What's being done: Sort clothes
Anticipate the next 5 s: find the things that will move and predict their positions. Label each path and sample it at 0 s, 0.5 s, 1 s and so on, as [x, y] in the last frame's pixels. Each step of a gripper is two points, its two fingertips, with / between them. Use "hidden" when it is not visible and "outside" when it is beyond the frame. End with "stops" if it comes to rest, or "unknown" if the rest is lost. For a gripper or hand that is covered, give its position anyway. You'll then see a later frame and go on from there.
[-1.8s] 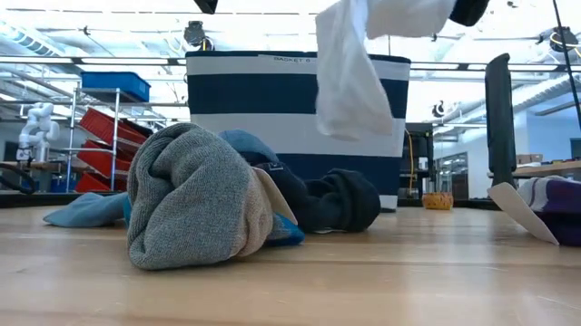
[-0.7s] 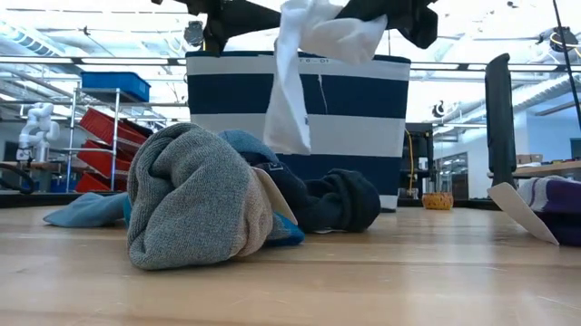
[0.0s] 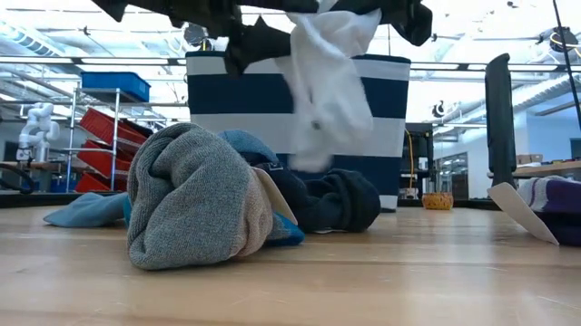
white socks: [329, 80] [316, 72] [299, 72] [286, 72] [284, 70] [283, 69] [302, 13] [313, 0] [321, 22] hidden hidden
robot's left gripper: [312, 33]/outside [317, 28]/outside [319, 22]/outside [322, 1]/outside [322, 0]/outside outside outside outside outside [349, 46]/[350, 45] [342, 92]/[343, 91]
robot's right gripper: [330, 25]/[330, 26] [330, 21]/[330, 23] [324, 9]/[325, 11] outside/[331, 20] outside/[358, 23] [420, 17]/[415, 56] [463, 84]/[449, 112] [467, 92]/[452, 121] stops

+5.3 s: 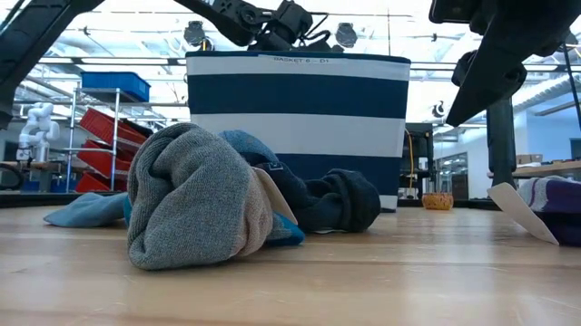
purple and grey socks: [554, 211] [554, 211] [554, 211] [554, 211] [554, 211] [552, 212] [548, 214] [532, 196] [477, 116] [407, 39] [367, 4]
robot's left gripper: [342, 97]/[346, 93] [336, 47]/[346, 36] [308, 30]/[316, 16] [294, 19]/[297, 3] [260, 3]/outside outside outside outside outside outside outside
robot's right gripper: [467, 91]/[450, 122] [468, 93]/[451, 123] [473, 94]/[456, 125] [545, 122]/[519, 145] [572, 125]/[544, 146] [563, 195]/[541, 189] [555, 249]/[537, 231] [537, 215]/[535, 214] [455, 125]/[454, 126] [382, 45]/[381, 47] outside

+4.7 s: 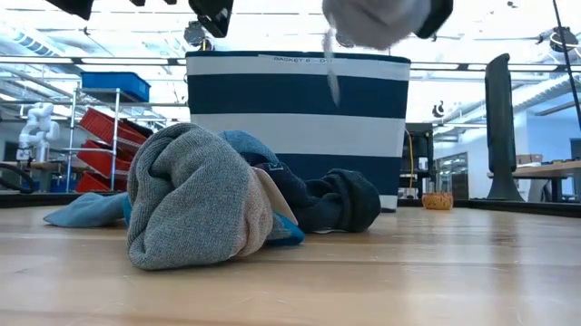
purple and grey socks: [376, 11] [360, 0] hidden hidden hidden hidden hidden [253, 3] hidden hidden hidden
robot's left gripper: outside outside outside outside outside outside outside outside [246, 80]/[247, 80] [240, 90]/[249, 84] [237, 34]/[246, 24]

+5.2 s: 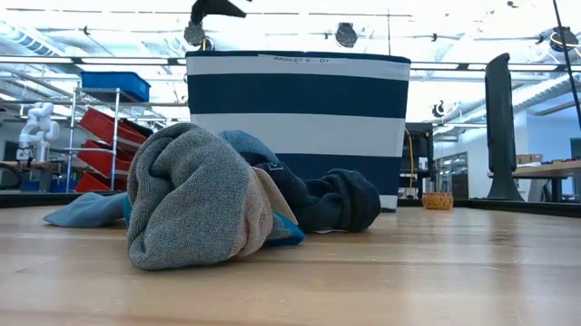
dark navy and magenta socks: [314, 199] [314, 199] [314, 199] [314, 200] [315, 202] [328, 203] [381, 191] [407, 131] hidden hidden hidden
light blue socks: [174, 186] [174, 186] [174, 186] [175, 186] [175, 186] [178, 187] [183, 192] stops
robot's left gripper: [245, 10]/outside outside outside [268, 22]/outside [254, 3]/outside [254, 2]/outside outside outside outside outside outside
robot's right gripper: outside outside outside/[371, 11] [325, 113]/[326, 121] [318, 208]/[320, 203] [344, 259]/[344, 248] [404, 242]/[403, 240] [409, 98]/[408, 99] outside outside outside

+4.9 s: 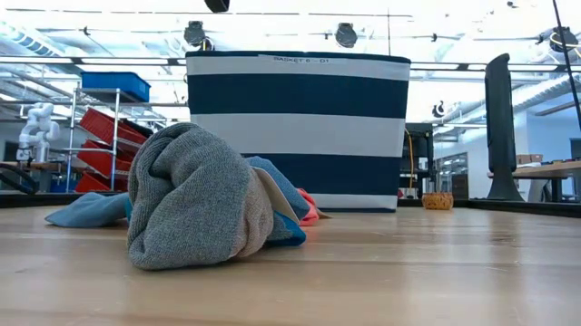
robot's left gripper: outside outside outside outside outside [326, 7]/[326, 6] [324, 55]/[328, 53] [309, 73]/[316, 63] [330, 31]/[335, 18] [306, 33]/[305, 15] [280, 32]/[276, 11]

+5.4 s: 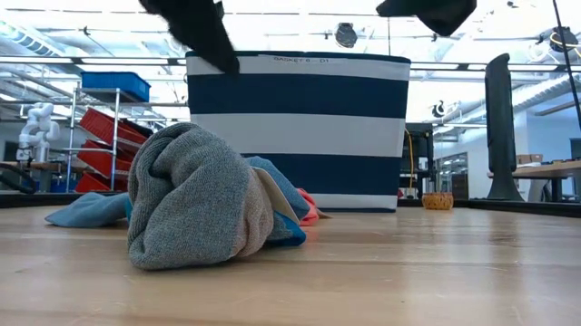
light blue socks: [183, 195] [183, 195] [182, 196] [186, 145] [192, 83] [202, 31] [230, 22] [257, 13] [280, 5] hidden hidden
robot's left gripper: [243, 64]/[242, 55] [214, 129]/[215, 126] [213, 189]/[214, 189] [206, 203]/[206, 204] [232, 19]/[232, 18] outside outside outside outside [321, 43]/[322, 42] [334, 83]/[334, 83]
robot's right gripper: outside/[380, 9] outside/[367, 37] outside/[367, 36] outside/[367, 35] outside/[367, 36] outside/[367, 36] outside/[367, 36] outside/[364, 39] [361, 12]/[356, 46] [364, 18]/[358, 51] [358, 34]/[355, 62]

